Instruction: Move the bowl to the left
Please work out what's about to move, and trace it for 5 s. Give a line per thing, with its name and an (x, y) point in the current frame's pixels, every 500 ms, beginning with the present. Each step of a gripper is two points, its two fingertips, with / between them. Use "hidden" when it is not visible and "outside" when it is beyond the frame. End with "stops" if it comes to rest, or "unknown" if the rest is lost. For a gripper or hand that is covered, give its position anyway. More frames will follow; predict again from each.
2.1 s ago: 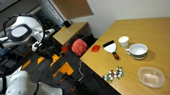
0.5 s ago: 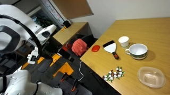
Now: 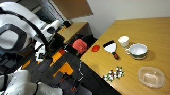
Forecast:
clear plastic bowl: (151, 77) (151, 77) (151, 77) (151, 77) (151, 77) (151, 77) (151, 77) (151, 77) (151, 77) (154, 76) (148, 70)
gripper: (81, 56)/(75, 54) (104, 52)/(94, 50) (121, 58)/(108, 55) (129, 63)/(115, 60) (133, 60)/(119, 58) (139, 66)/(124, 63) (148, 71)/(132, 68) (150, 71)/(133, 68) (147, 73)/(136, 70) (144, 72)/(141, 71) (143, 69)/(141, 69)

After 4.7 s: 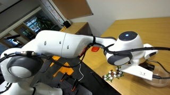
clear plastic bowl: (156, 76) (141, 64) (125, 53) (111, 45) (110, 45) (106, 41) (101, 37) (97, 33) (98, 35) (99, 37) (100, 40)
gripper: (144, 71)/(142, 71) (138, 65)/(136, 65) (117, 52)/(115, 53) (104, 45)/(102, 46) (104, 46)/(102, 47) (101, 35)/(100, 36) (96, 30)/(95, 31) (93, 34)/(92, 35) (93, 35)/(92, 36) (95, 40)/(94, 40) (97, 42)/(96, 42)

